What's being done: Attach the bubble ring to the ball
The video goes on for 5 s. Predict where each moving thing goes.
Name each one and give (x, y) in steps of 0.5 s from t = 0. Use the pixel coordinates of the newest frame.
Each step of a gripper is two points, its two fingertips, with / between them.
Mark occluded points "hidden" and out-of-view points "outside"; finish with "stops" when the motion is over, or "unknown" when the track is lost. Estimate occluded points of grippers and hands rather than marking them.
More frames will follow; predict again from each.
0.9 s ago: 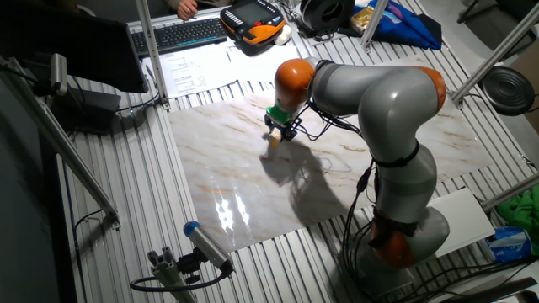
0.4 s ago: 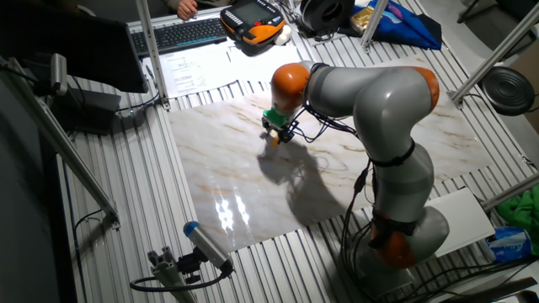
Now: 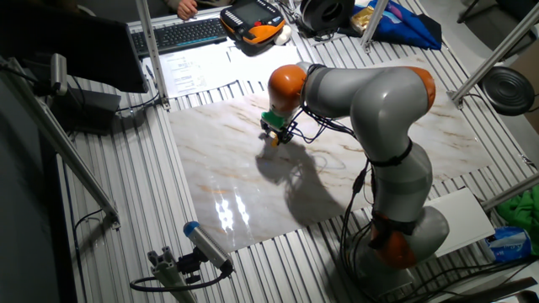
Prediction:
yellow bubble ring: (275, 141) (274, 140) (274, 138) (282, 132) (286, 130) (286, 129) (290, 128) (299, 124) (313, 117) (322, 112) (329, 112)
gripper: (269, 135)/(278, 142) (271, 137)/(276, 140) (273, 137)/(276, 139) (278, 132)/(281, 134) (285, 128)/(288, 130) (285, 128)/(288, 130) (287, 127)/(291, 129) (298, 122)/(301, 124) (309, 117)/(313, 118) (319, 111)/(323, 113) (326, 110)/(330, 111)

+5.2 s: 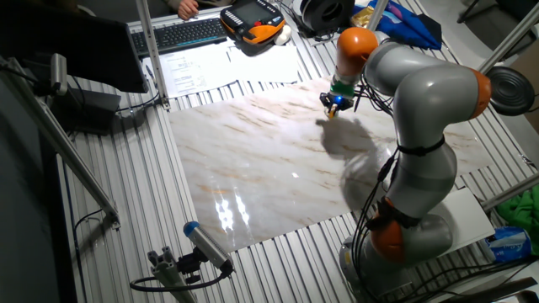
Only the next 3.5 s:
gripper: (328, 111)/(331, 112) (329, 114)/(332, 115) (328, 117)/(331, 117) (328, 117)/(331, 118) (325, 115)/(331, 117) (325, 115)/(331, 117) (319, 111)/(326, 112) (311, 109)/(318, 110)

